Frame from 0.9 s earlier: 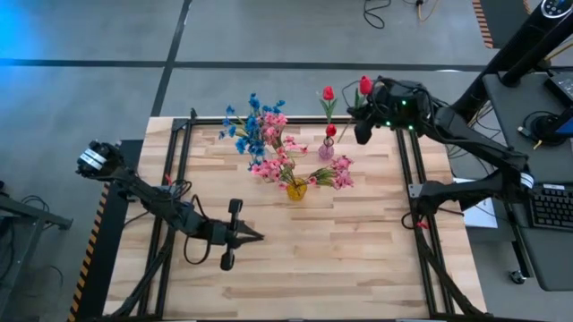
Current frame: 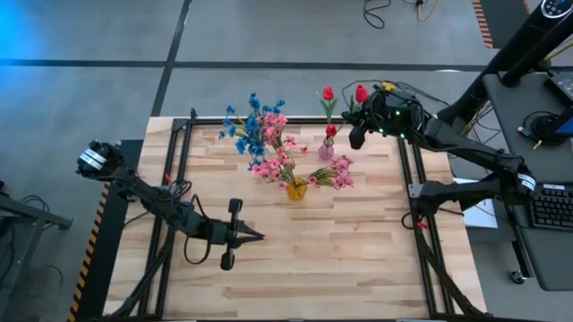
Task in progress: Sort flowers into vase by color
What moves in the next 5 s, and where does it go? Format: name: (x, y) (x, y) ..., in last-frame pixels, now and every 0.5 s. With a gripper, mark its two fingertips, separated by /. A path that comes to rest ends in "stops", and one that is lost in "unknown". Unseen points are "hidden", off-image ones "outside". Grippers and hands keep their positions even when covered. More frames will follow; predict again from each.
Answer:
red tulip: (354, 108) (353, 110) (352, 112) (352, 112) (352, 112) (344, 122) (347, 126) stops
robot's left gripper: (264, 238)/(264, 238) (264, 238)/(264, 238) (264, 238)/(264, 238) (264, 238)/(264, 238) (264, 238)/(264, 238) (264, 238)/(264, 238) (264, 238)/(264, 238) (263, 238)/(263, 238) (266, 236)/(266, 236) (261, 210)/(261, 210) (216, 202)/(216, 202)
robot's right gripper: (342, 113)/(342, 113) (341, 115)/(341, 115) (340, 116)/(340, 116) (340, 116)/(340, 116) (340, 117)/(340, 116) (338, 120)/(342, 114) (343, 122)/(348, 114) (353, 114)/(358, 106) (356, 133)/(358, 123) (358, 177)/(356, 165) (359, 184)/(357, 172)

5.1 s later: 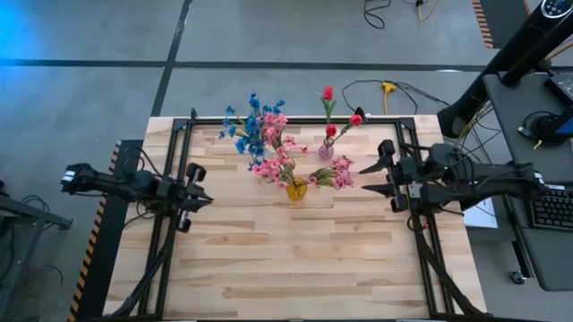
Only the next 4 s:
robot's left gripper: (213, 202)/(213, 202) (216, 205)/(216, 205) (221, 208)/(221, 208) (223, 210)/(223, 210) (226, 211)/(226, 211) (228, 212)/(228, 212) stops
robot's right gripper: (362, 185)/(359, 173) (384, 193)/(380, 181) (370, 207)/(367, 196) (366, 208)/(363, 197) stops

